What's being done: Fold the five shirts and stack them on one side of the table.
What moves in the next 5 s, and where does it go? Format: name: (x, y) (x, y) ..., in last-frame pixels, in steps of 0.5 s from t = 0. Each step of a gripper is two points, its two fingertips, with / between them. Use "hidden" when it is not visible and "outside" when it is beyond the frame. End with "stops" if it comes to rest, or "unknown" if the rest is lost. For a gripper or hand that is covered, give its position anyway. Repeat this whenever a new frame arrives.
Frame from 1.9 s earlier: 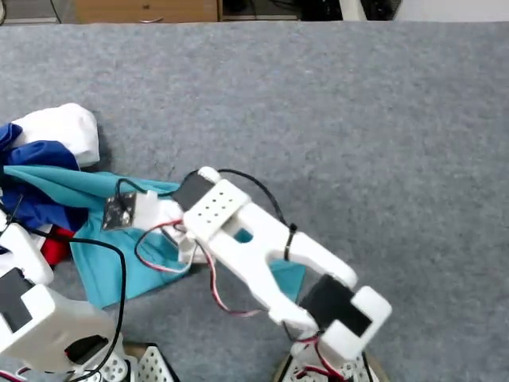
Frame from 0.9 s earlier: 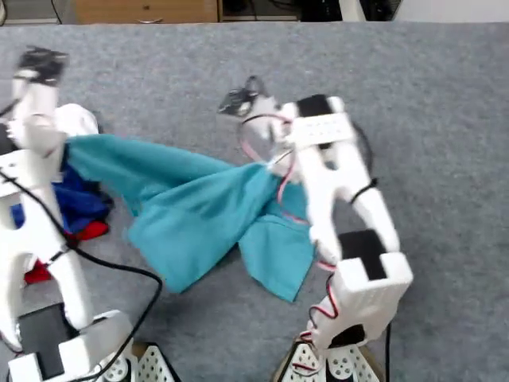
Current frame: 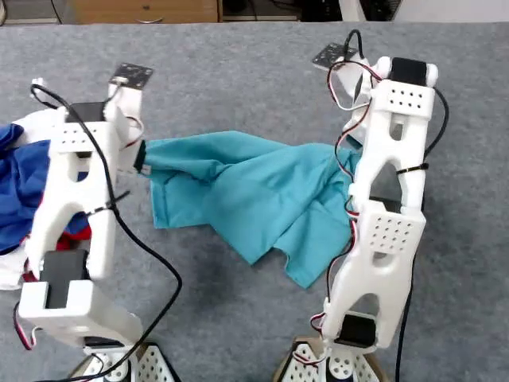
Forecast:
teal printed t-shirt: (258, 195) (251, 197) (250, 198) (249, 198) (247, 198) (245, 199) (242, 193) (246, 165) (266, 141) (271, 166) (284, 201)
left gripper: (141, 160)/(146, 162) (107, 159)/(111, 161) (98, 159)/(103, 160) (96, 155)/(101, 156) (94, 148)/(99, 150) (94, 148)/(99, 150) (87, 140)/(92, 142) (88, 74)/(97, 76) (64, 22)/(78, 32) (13, 62)/(29, 70) (83, 111)/(94, 115)
right gripper: (348, 145)/(366, 146) (318, 166)/(337, 161) (266, 253)/(274, 237) (248, 266)/(253, 248) (234, 264)/(239, 249) (226, 255)/(228, 250) (264, 205)/(268, 201) (350, 163)/(356, 158) (459, 110)/(470, 106) (499, 171)/(507, 165) (491, 154)/(501, 149)

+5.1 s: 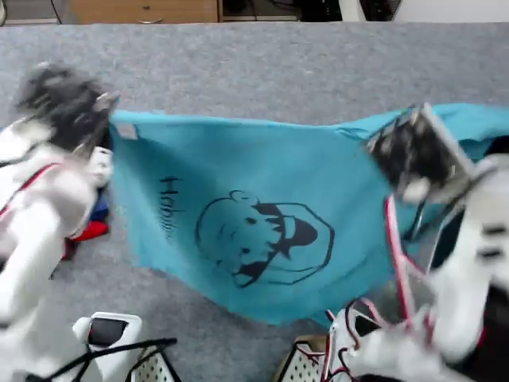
teal printed t-shirt: (288, 208) (288, 219) (277, 183) (270, 150) (269, 157) (268, 180) (268, 192) (267, 197) (266, 199) stops
left gripper: (103, 121)/(112, 124) (146, 148)/(151, 151) (151, 96)/(156, 98) (156, 50)/(162, 53) (155, 75)/(160, 77) (144, 130)/(149, 132) (139, 168)/(144, 170) (136, 184)/(140, 186) (133, 191)/(139, 191) (130, 206)/(139, 201) (125, 202)/(135, 195)
right gripper: (488, 145)/(499, 140) (410, 148)/(417, 145) (391, 98)/(397, 95) (373, 53)/(379, 51) (359, 70)/(366, 69) (355, 114)/(361, 113) (353, 164)/(359, 163) (347, 215)/(354, 215) (343, 248)/(350, 248) (340, 270)/(347, 271) (342, 262)/(356, 265)

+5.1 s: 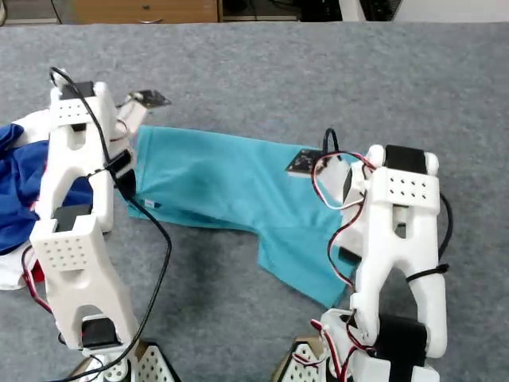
left gripper: (124, 200)/(134, 193) (143, 185)/(154, 175) (162, 170)/(174, 156) (225, 234)/(239, 218) (284, 314)/(292, 294) (297, 320)/(301, 296) (309, 311)/(310, 286) (312, 298)/(312, 277) (315, 291)/(315, 279) (317, 278)/(317, 272) (317, 255)/(317, 249)
right gripper: (342, 259)/(358, 263) (370, 237)/(386, 240) (398, 215)/(414, 218) (439, 244)/(455, 247) (450, 259)/(465, 263) (452, 263)/(468, 266) (431, 253)/(447, 255) (422, 245)/(437, 247) stops

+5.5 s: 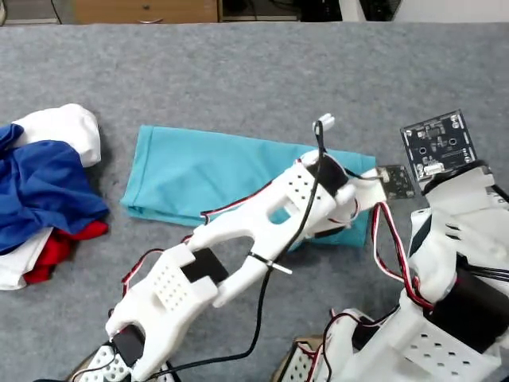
left gripper: (317, 234)/(317, 228) (310, 221)/(309, 215) (306, 215)/(305, 210) (306, 219)/(305, 214) (299, 221)/(297, 215) (277, 217)/(275, 212) (292, 206)/(285, 196) (237, 156)/(245, 150) (147, 136)/(171, 135) (109, 158)/(134, 157) (121, 171)/(143, 170)
right gripper: (423, 244)/(439, 245) (423, 244)/(439, 245) (422, 244)/(438, 246) (422, 244)/(438, 246) (422, 244)/(438, 246) (422, 244)/(438, 246) (422, 244)/(438, 246) (420, 245)/(436, 246) (411, 252)/(426, 254) (400, 262)/(415, 264) (398, 264)/(414, 266)

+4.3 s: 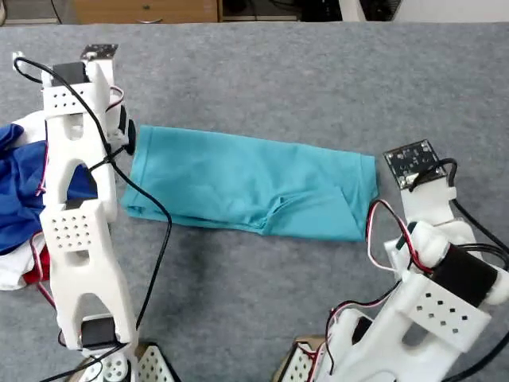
teal printed t-shirt: (251, 186) (251, 186) (251, 186) (250, 187) (249, 189) (263, 188) (276, 187) (290, 187) (298, 187) (302, 188) (302, 189)
left gripper: (107, 154)/(131, 153) (115, 166)/(139, 164) (134, 181)/(152, 181) (134, 182)/(146, 182) (135, 182)/(141, 182) (187, 181)/(193, 182) (239, 180)/(245, 182) (285, 184)/(291, 187) (310, 188)/(315, 191) (325, 192)/(331, 195) (303, 170)/(312, 173)
right gripper: (401, 261)/(417, 263) (397, 265)/(413, 267) (399, 263)/(415, 264) (399, 263)/(415, 264) (399, 263)/(415, 264) (411, 268)/(427, 270) (424, 272)/(440, 275) (431, 275)/(447, 279) (431, 275)/(447, 279) (431, 275)/(447, 279) (423, 268)/(439, 271)

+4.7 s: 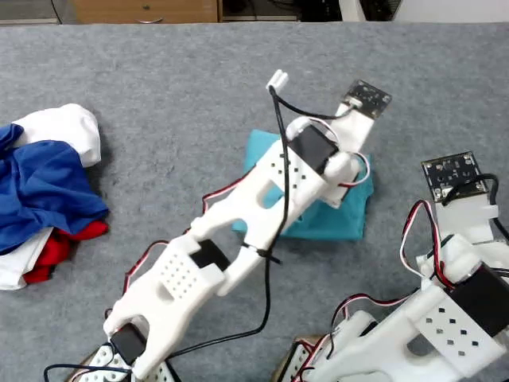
left gripper: (331, 194)/(337, 197) (284, 154)/(295, 157) (237, 113)/(252, 117) (189, 95)/(207, 98) (142, 111)/(157, 112) (94, 127)/(108, 126) (84, 131)/(98, 129) (86, 134)/(99, 132) stops
right gripper: (431, 275)/(447, 279) (417, 263)/(434, 266) (403, 251)/(420, 253) (383, 232)/(402, 232) (356, 202)/(376, 200) (328, 173)/(350, 167) (324, 168)/(348, 162) (330, 171)/(353, 166) (331, 172)/(347, 168) (332, 171)/(340, 169) (348, 166)/(354, 166)

